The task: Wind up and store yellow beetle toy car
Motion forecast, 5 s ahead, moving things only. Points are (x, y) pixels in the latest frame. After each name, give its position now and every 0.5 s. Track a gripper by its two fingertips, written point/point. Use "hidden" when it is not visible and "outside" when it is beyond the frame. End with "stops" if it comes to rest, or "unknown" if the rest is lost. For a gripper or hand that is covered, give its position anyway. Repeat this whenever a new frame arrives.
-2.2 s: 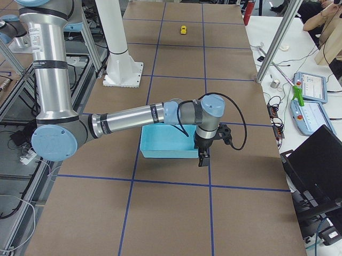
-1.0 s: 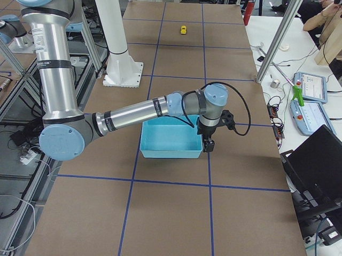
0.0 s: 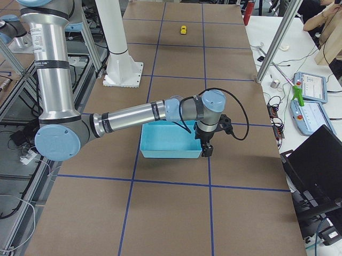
robot's left gripper: outside outside outside (193, 0)/(184, 2) (194, 4)/(184, 6) (193, 12)/(183, 12) (189, 20)/(179, 19) (188, 23)/(179, 22) (188, 25)/(179, 24) (191, 26)/(181, 26) (192, 28)/(182, 27)
robot's right gripper: (197, 139)/(204, 155) (194, 147)/(197, 164) (192, 153)/(193, 170) (193, 153)/(192, 170) (193, 154)/(192, 171) (193, 153)/(193, 170) stops

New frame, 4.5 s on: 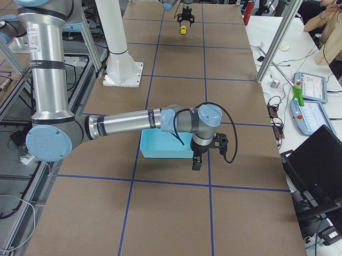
robot's left gripper: (191, 26)/(181, 26) (192, 28)/(182, 27) (191, 29)/(182, 28) (190, 31)/(180, 29) (189, 31)/(180, 29) (189, 31)/(181, 30) (187, 31)/(182, 30) stops

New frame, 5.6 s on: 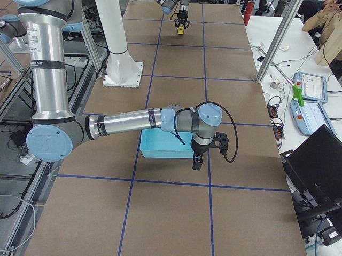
robot's left gripper: (184, 32)/(179, 31) (184, 31)/(179, 31) (184, 31)/(179, 31) (184, 31)/(179, 30) (184, 29)/(179, 28) (184, 29)/(180, 28) (185, 28)/(180, 27) (185, 27)/(180, 26) (185, 26)/(180, 25) (185, 25)/(180, 24) (186, 23)/(179, 22)

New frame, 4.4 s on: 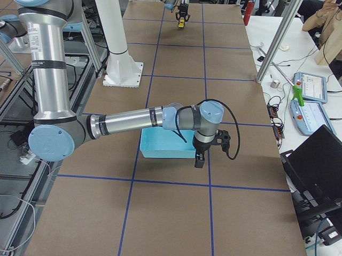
yellow beetle toy car: (181, 23) (178, 33) (175, 43) (170, 57) (164, 76) (161, 84) (160, 86) (160, 87) hidden hidden (160, 87)
robot's left gripper: (185, 25)/(180, 25) (185, 24)/(180, 23) (187, 22)/(178, 20) (188, 20)/(180, 19) (189, 19)/(181, 19) (190, 17)/(182, 18) (192, 14)/(185, 15) (193, 5)/(187, 6) outside outside outside
robot's right gripper: (197, 150)/(197, 167) (197, 150)/(197, 167) (197, 149)/(197, 166) (197, 149)/(197, 166) (197, 149)/(197, 166) (197, 149)/(197, 166) (197, 147)/(198, 164) (197, 132)/(199, 148) (196, 111)/(203, 125) (193, 96)/(201, 107) (184, 80)/(195, 88)

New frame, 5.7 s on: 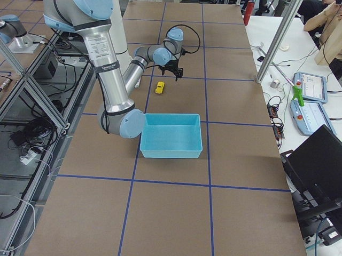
yellow beetle toy car: (160, 87) (160, 87) (160, 87) (161, 86) (161, 85) (166, 88) (176, 95) (174, 110) (173, 125) (172, 136) (172, 138)
robot's right gripper: (161, 75)/(174, 80) (153, 80)/(165, 83) (153, 82)/(165, 85) (154, 84)/(165, 87) (156, 85)/(164, 87) (163, 82)/(169, 83) (172, 89)/(179, 90) (173, 111)/(180, 112) (168, 127)/(176, 128) (168, 135)/(176, 136) (169, 138)/(176, 139)

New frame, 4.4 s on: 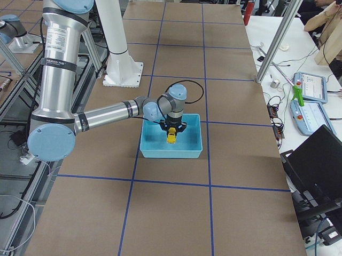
yellow beetle toy car: (172, 135) (172, 137) (172, 139) (173, 142) (174, 143) (174, 143) hidden hidden hidden hidden hidden
robot's right gripper: (168, 133)/(176, 134) (168, 138)/(176, 139) (168, 138)/(176, 138) (165, 137)/(178, 137) (168, 132)/(183, 135) (179, 143)/(195, 152) (178, 160)/(188, 177) (185, 165)/(186, 185) (190, 170)/(187, 189) (193, 179)/(191, 199) (196, 175)/(195, 195)

